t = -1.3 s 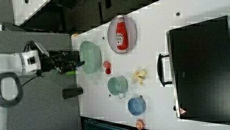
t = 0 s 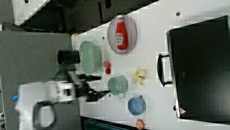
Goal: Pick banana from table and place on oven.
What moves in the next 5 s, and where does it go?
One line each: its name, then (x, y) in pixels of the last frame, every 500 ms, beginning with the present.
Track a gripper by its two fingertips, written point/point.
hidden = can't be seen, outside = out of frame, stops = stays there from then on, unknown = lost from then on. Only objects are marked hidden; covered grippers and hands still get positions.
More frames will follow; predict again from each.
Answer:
peeled yellow toy banana: (139, 76) (139, 76) (139, 76) (140, 76) (139, 75) (130, 75) (113, 75) (95, 74) (114, 73) (153, 71) (171, 70)
black two-finger robot gripper: (101, 78)/(111, 91) (115, 73)/(125, 85) (128, 72)/(137, 83) (138, 74)/(147, 84) (138, 73)/(143, 78) (129, 72)/(133, 75) (112, 72)/(115, 76) (94, 72)/(98, 76) (113, 71)/(117, 75) (152, 68)/(157, 73) (167, 68)/(173, 75)

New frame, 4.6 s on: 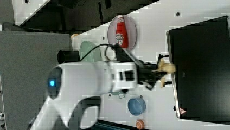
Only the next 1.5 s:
peeled yellow toy banana: (164, 71) (173, 70) (182, 70) (187, 69)
black two-finger robot gripper: (164, 68)/(168, 73) (168, 68)/(176, 76) (172, 67)/(184, 79) (175, 67)/(188, 80)

